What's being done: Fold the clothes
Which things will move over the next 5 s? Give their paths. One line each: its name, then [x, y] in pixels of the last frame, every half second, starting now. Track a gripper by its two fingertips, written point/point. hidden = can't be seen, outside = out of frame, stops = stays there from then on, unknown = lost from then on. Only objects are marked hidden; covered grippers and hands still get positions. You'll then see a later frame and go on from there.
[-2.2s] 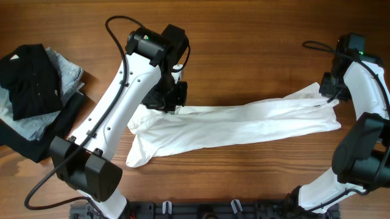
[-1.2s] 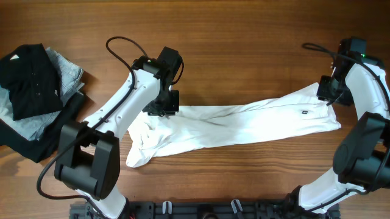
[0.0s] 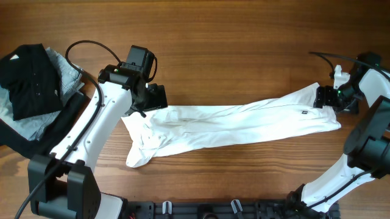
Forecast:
white garment: [229, 125] [231, 125] [226, 126] [214, 126] [209, 127] [209, 127] [210, 127] [211, 127] [213, 126] [192, 117] [180, 110]
robot's left gripper: [134, 108]/[161, 103] [134, 109]/[161, 103] [134, 108]/[162, 102] [133, 109]/[161, 103] [133, 109]/[161, 103] [133, 109]/[161, 103] [131, 113]/[161, 107] [136, 131]/[163, 123] [146, 139]/[170, 134] [142, 112]/[143, 112] [121, 91]/[122, 91]
robot's right gripper: [313, 106]/[336, 110] [319, 110]/[320, 110] [327, 93]/[327, 94] [267, 101]/[268, 102] [244, 107]/[246, 107] [237, 112]/[245, 112] [248, 108]/[255, 108] [248, 106]/[258, 106] [248, 105]/[258, 105] [254, 103]/[263, 103] [266, 98]/[276, 99]

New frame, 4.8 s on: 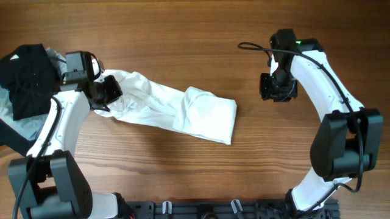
white garment: [171, 108] [192, 113] [200, 116] [201, 117] [202, 117] [201, 116] [201, 116] [204, 116] [215, 116] stops
robot's left gripper: [114, 93]/[116, 92] [163, 93]/[166, 93] [193, 110]/[195, 110] [193, 88]/[195, 88] [202, 102]/[207, 103] [202, 92]/[218, 94] [155, 79]/[173, 74] [158, 89]/[177, 84] [160, 90]/[179, 85] [165, 92]/[186, 88] [171, 99]/[194, 96]
robot's right gripper: [266, 98]/[275, 99] [266, 98]/[276, 99] [266, 98]/[276, 99] [262, 100]/[269, 101] [260, 102]/[268, 103] [253, 101]/[262, 101] [220, 106]/[230, 104] [216, 116]/[221, 115] [238, 115]/[242, 115] [256, 112]/[259, 112] [268, 110]/[272, 110]

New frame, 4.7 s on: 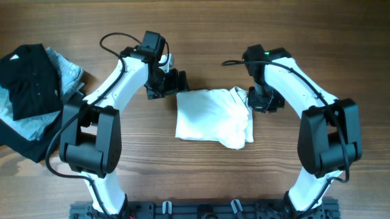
white garment: [215, 116] [211, 112] [182, 92] [99, 59] [53, 63] [43, 66] stops
robot's left gripper: [164, 94]/[187, 90] [188, 102]/[206, 102] [158, 74]/[159, 74] [50, 54]/[52, 52] [10, 66]/[12, 64] outside outside [75, 54]/[90, 46] [100, 105]/[129, 95] [81, 100]/[116, 91] [81, 126]/[117, 119]
robot's right gripper: [267, 110]/[271, 110] [268, 110]/[272, 110] [268, 110]/[272, 110] [268, 110]/[272, 110] [268, 110]/[272, 110] [268, 110]/[272, 110] [266, 109]/[272, 110] [237, 93]/[251, 95] [256, 73]/[283, 78] [276, 66]/[309, 69] [278, 91]/[312, 93]

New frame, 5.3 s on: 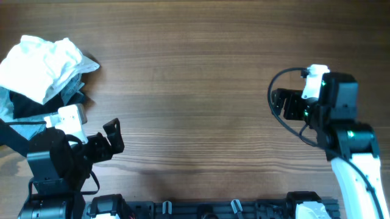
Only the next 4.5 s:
robot's left gripper: [82, 129]/[118, 121] [82, 130]/[118, 122] [82, 130]/[118, 122] [82, 130]/[118, 122] [82, 130]/[118, 122] [84, 129]/[120, 122] [88, 129]/[124, 125] [99, 115]/[132, 115] stops
robot's right gripper: [273, 92]/[304, 95] [275, 87]/[306, 90] [279, 104]/[314, 100] [269, 111]/[301, 107] stops

